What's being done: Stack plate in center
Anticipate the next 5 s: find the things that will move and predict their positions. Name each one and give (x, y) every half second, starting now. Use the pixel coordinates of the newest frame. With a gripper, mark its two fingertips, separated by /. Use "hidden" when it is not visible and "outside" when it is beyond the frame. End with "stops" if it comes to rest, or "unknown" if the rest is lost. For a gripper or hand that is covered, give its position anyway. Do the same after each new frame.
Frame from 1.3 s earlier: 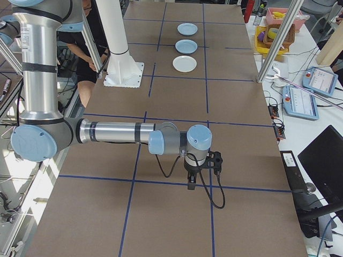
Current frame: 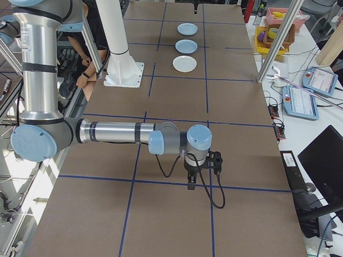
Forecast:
light blue plate: (187, 29) (187, 29) (187, 29) (187, 29) (187, 29) (188, 30) (188, 29) (189, 27) (190, 25) (188, 33) (187, 41)
left gripper: (196, 14)/(196, 12) (193, 19)/(193, 17) (191, 24)/(191, 22) (190, 27)/(190, 25) (189, 27)/(189, 25) (188, 26)/(188, 25) (188, 24)/(188, 23) (189, 22)/(189, 21) (189, 20)/(189, 19) (188, 28)/(188, 27) (186, 36)/(186, 35)

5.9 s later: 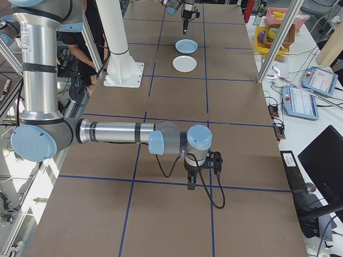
white plate: (184, 64) (184, 64) (184, 64) (184, 64) (184, 64) (184, 64) (184, 64) (184, 64) (186, 58) (188, 50) (190, 43)
left gripper: (184, 35)/(184, 33) (184, 40)/(184, 38) (184, 45)/(184, 43) (183, 52)/(183, 49) (182, 55)/(182, 53) (183, 57)/(183, 55) (183, 59)/(183, 57) (184, 58)/(184, 56) (185, 52)/(185, 50) (188, 44)/(188, 43) (190, 36)/(190, 35)

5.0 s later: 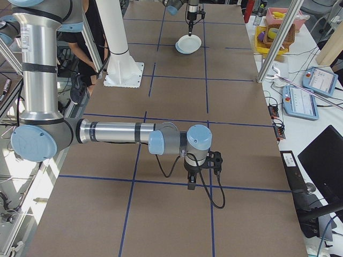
left gripper: (190, 36)/(190, 35) (191, 35)/(191, 34) (189, 34)/(189, 33) (189, 33)/(189, 31) (194, 27)/(194, 25) (197, 24)/(197, 22) outside outside outside outside outside

